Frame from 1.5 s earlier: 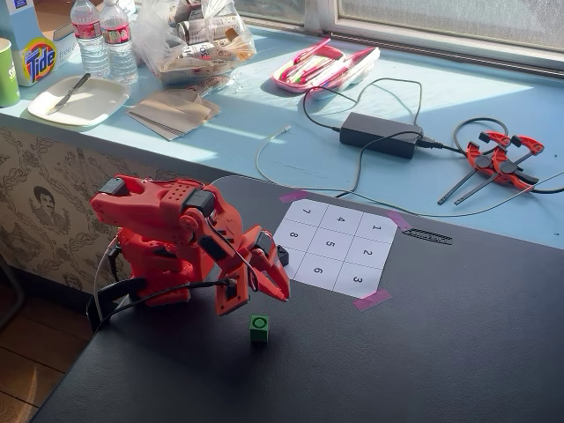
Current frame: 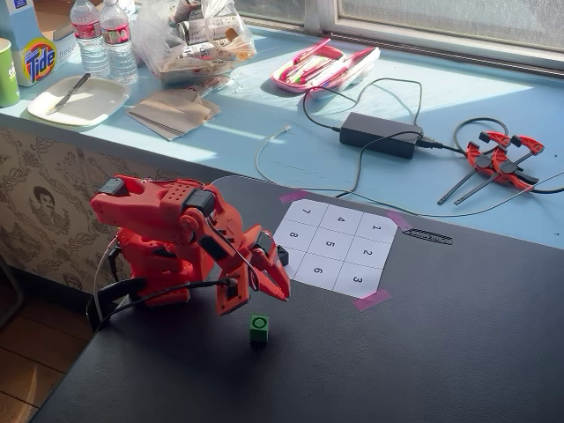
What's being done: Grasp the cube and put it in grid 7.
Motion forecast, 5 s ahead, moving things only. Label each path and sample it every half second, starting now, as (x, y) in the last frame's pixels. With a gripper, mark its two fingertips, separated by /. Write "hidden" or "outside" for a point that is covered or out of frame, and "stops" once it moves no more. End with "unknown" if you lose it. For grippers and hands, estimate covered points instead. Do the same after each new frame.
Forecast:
green cube: (259, 329) (259, 329) (259, 329) (259, 329) (259, 329) hidden (312, 180) (296, 195) (308, 205) (302, 208) (302, 208)
red robot gripper: (286, 300)/(289, 297) (274, 294)/(277, 290) (262, 287)/(266, 283) (249, 316)/(277, 311) (252, 328)/(281, 319) (263, 305)/(279, 299) (308, 191)/(316, 179) (296, 201)/(299, 188) (309, 211)/(310, 197) (310, 209)/(313, 188) (317, 192)/(334, 190)

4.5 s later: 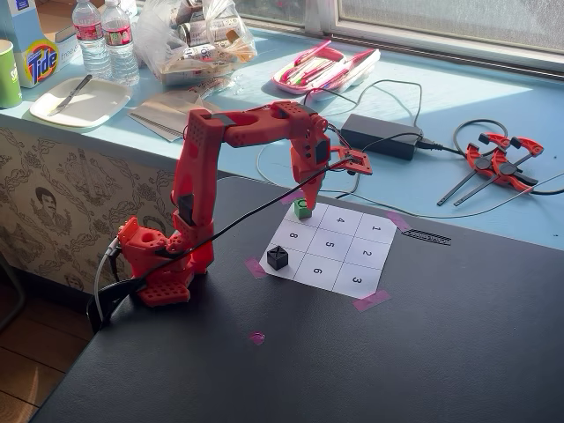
red robot gripper: (310, 209)/(313, 188) (317, 192)/(334, 190) (300, 266)/(316, 257) (298, 299)/(306, 292) (302, 296)/(303, 292) (287, 299)/(290, 296) stops

